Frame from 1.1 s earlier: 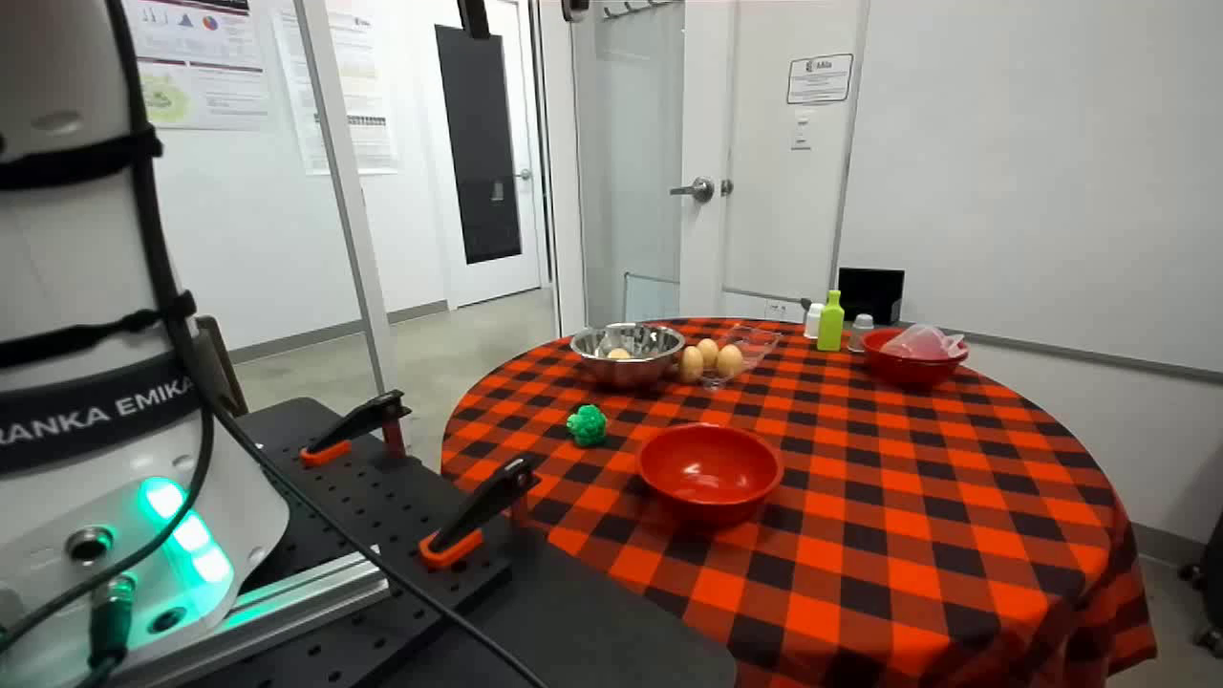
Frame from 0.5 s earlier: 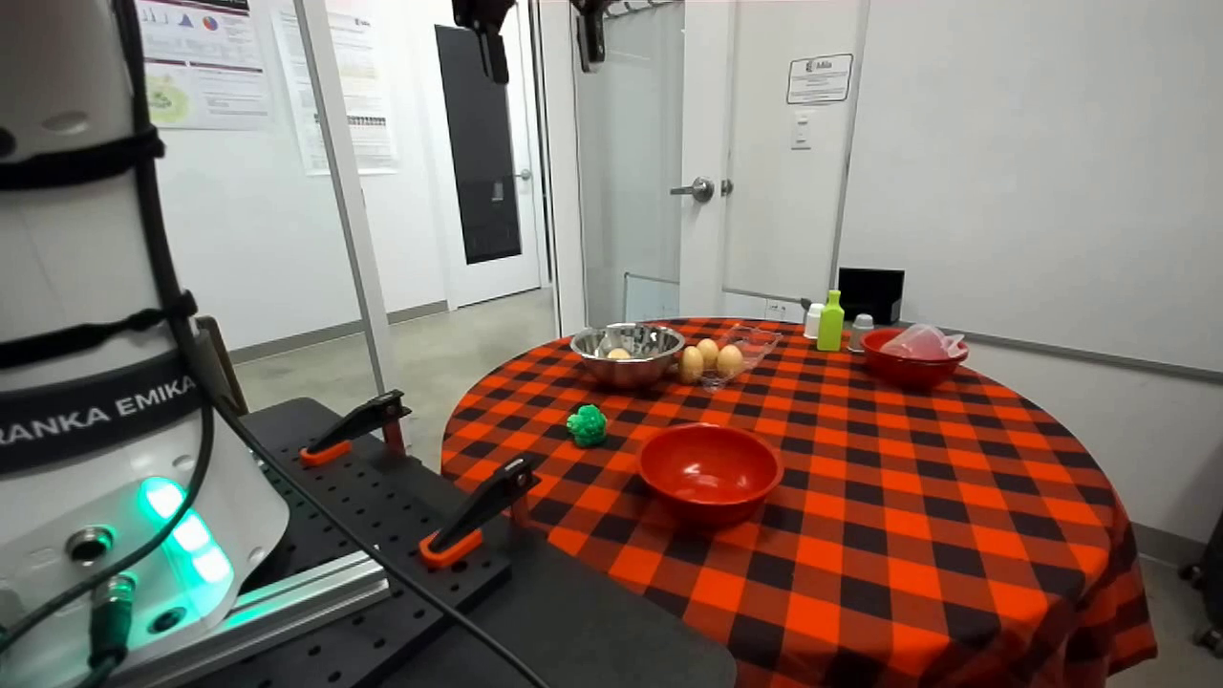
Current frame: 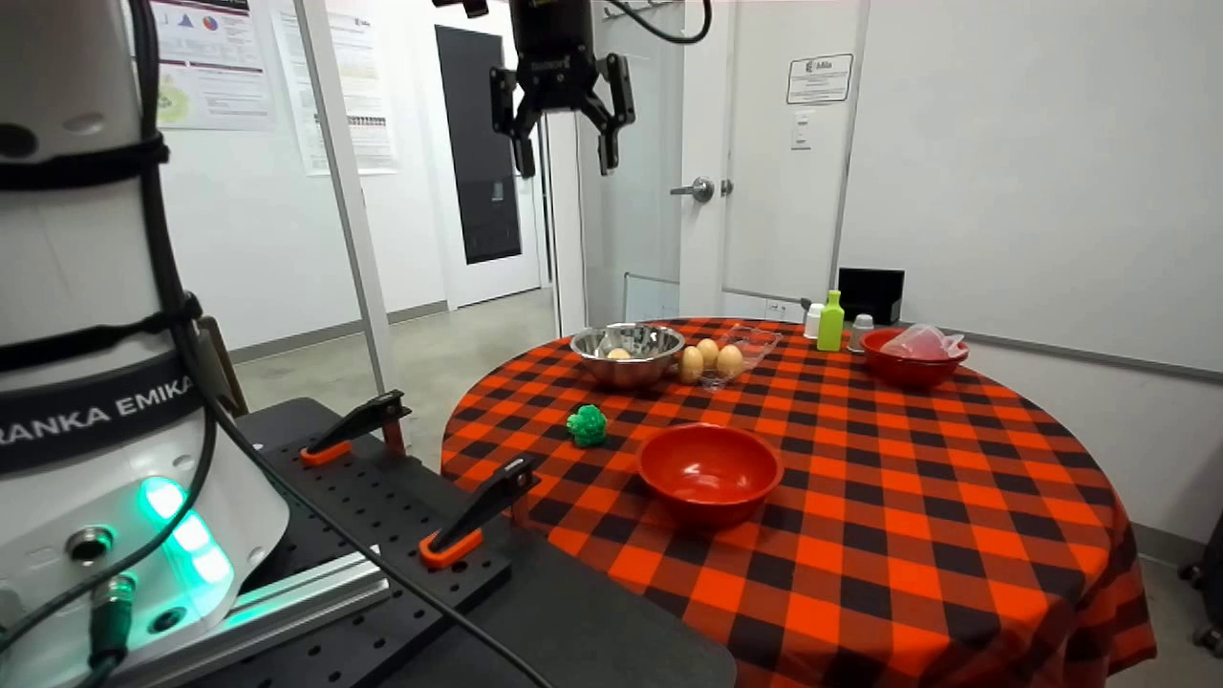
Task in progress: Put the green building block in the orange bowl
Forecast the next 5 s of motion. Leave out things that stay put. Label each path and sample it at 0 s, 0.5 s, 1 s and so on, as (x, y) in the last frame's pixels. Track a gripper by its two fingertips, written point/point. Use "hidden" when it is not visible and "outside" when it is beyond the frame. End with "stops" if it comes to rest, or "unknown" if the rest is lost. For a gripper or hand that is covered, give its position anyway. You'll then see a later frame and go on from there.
green building block: (587, 424) (587, 424) (587, 424) (587, 424) (587, 424) (587, 424) (587, 423) (598, 408) (628, 390) (667, 413) (694, 436)
gripper: (609, 174)/(536, 178) (595, 273)/(534, 265) (598, 343)/(545, 330) (601, 384)/(555, 368) (600, 411)/(558, 393) (599, 436)/(559, 416) (594, 448)/(568, 435) (602, 438)/(576, 425) (640, 409)/(613, 398) (690, 433)/(662, 419) (705, 474)/(679, 451)

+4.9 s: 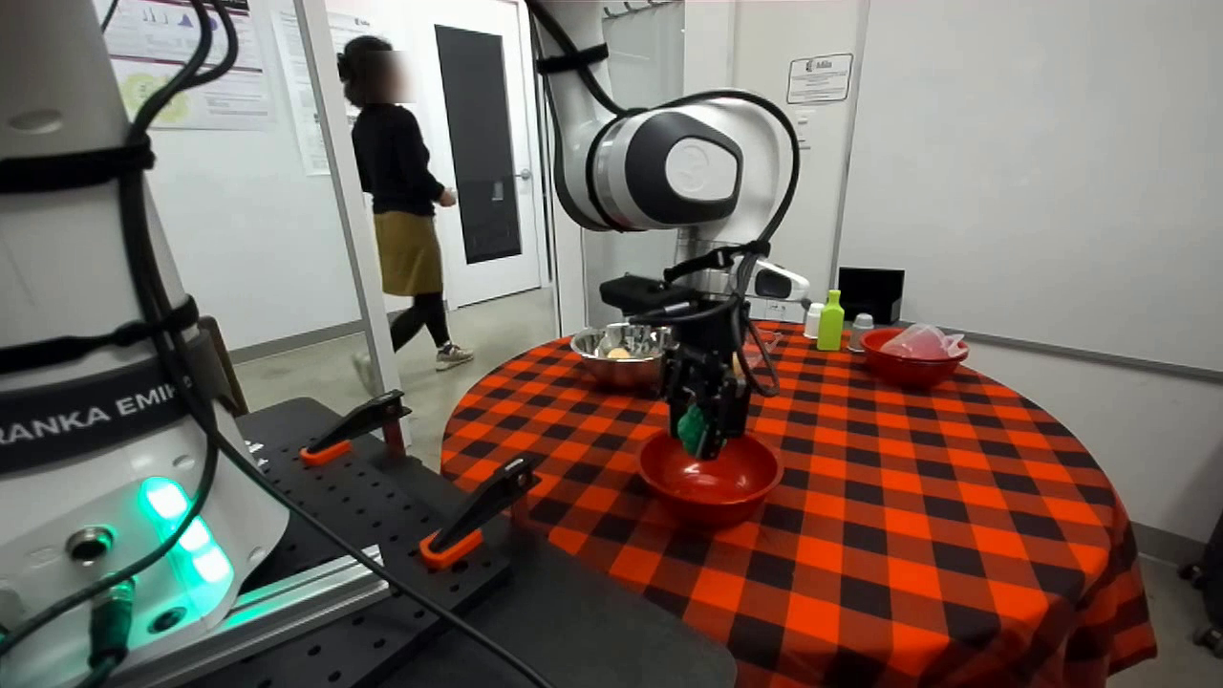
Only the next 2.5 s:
green building block: (696, 430) (692, 453) (689, 473) stops
gripper: (706, 465)/(679, 445) (700, 489)/(675, 464) (701, 500)/(673, 469) (709, 499)/(673, 461) (724, 460)/(686, 426) (700, 374)/(654, 353)

